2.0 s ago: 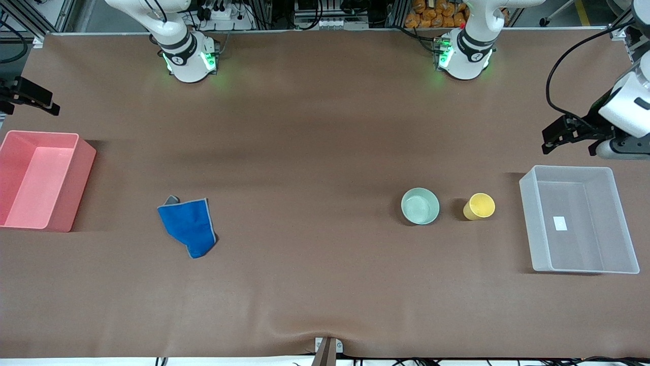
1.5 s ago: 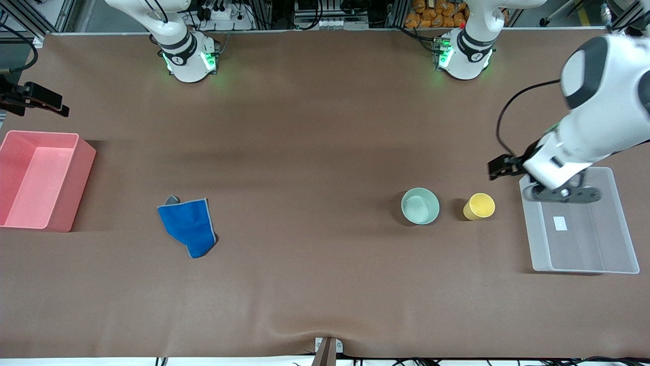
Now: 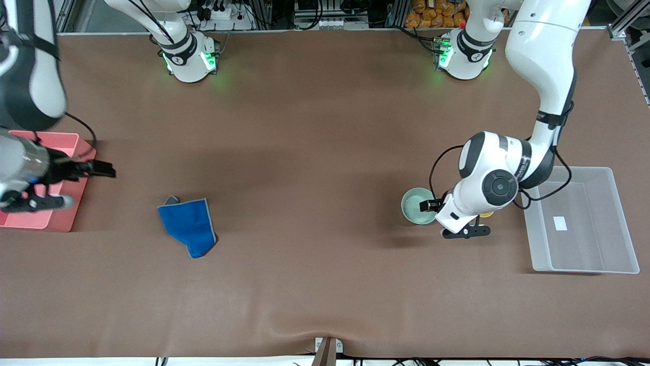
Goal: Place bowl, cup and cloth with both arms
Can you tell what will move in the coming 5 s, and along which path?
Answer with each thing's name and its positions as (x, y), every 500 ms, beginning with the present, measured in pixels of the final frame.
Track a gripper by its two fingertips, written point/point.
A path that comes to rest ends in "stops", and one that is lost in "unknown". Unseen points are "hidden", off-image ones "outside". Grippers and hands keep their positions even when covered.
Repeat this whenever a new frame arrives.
pale green bowl: (419, 206) (419, 206) (424, 207) (438, 207) (452, 207) (505, 208) (558, 209) (569, 211) (558, 212) stops
blue cloth: (190, 226) (190, 226) (190, 226) (190, 226) (190, 226) (191, 226) (192, 226) (193, 226) (193, 226) (187, 223) (152, 205)
robot's left gripper: (426, 208)/(453, 205) (424, 209)/(451, 207) (429, 208)/(444, 207) (435, 211)/(437, 211) (471, 205)/(472, 205) (562, 195)/(562, 195) (609, 200)/(610, 200) (587, 210)/(588, 210) (572, 209)/(572, 209) (578, 217)/(598, 217) (566, 215)/(599, 217)
robot's right gripper: (81, 179)/(115, 175) (131, 218)/(162, 212) (140, 241)/(169, 230) (150, 244)/(176, 230) (161, 235)/(185, 225) (170, 230)/(190, 223) (183, 227)/(184, 227) (184, 227)/(184, 227) (184, 227)/(185, 227) (182, 224)/(183, 224) (155, 204)/(155, 203)

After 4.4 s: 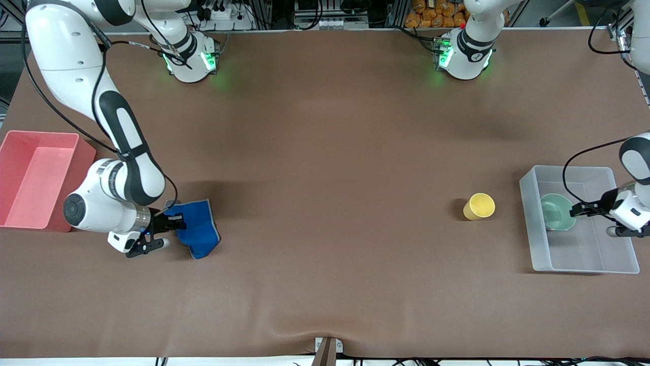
yellow cup: (479, 206) (479, 206) (479, 206) (479, 206) (485, 209) (493, 213) (511, 217) (576, 226) (588, 239) (571, 245) (568, 249)
blue cloth: (195, 227) (160, 209) (114, 184) (50, 148) (28, 148) (23, 163) (21, 172) (38, 163) (41, 163) (44, 165) (45, 167)
robot's left gripper: (573, 214)/(587, 214) (576, 219)/(609, 220) (511, 211)/(542, 210) (487, 214)/(514, 213) (483, 209)/(505, 207) (491, 208)/(495, 208) (520, 216)/(521, 216) (588, 223)/(589, 223) (601, 240)/(603, 240) (580, 244)/(581, 243) (572, 248)/(584, 247)
robot's right gripper: (184, 226)/(184, 226) (164, 210)/(165, 209) (109, 176)/(109, 176) (35, 137)/(36, 137) outside outside (5, 167)/(6, 167) (28, 160)/(28, 160) (35, 160)/(36, 160) (38, 165)/(39, 165) (39, 167)/(40, 167)

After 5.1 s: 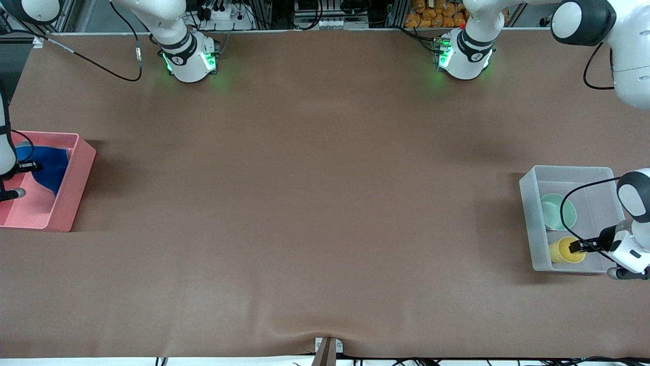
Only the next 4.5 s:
robot's left gripper: (572, 250)/(589, 249) (566, 248)/(599, 247) (538, 238)/(573, 235) (522, 194)/(559, 195) (536, 166)/(577, 169) (544, 162)/(587, 165) (542, 161)/(585, 164) (540, 161)/(582, 164) (538, 160)/(579, 162) (545, 147)/(588, 148)
robot's right gripper: (40, 167)/(40, 167) (31, 171)/(40, 169) outside/(17, 163) outside/(16, 157) (19, 152)/(59, 150) (28, 136)/(68, 138) (24, 119)/(64, 123) (19, 118)/(59, 121) stops

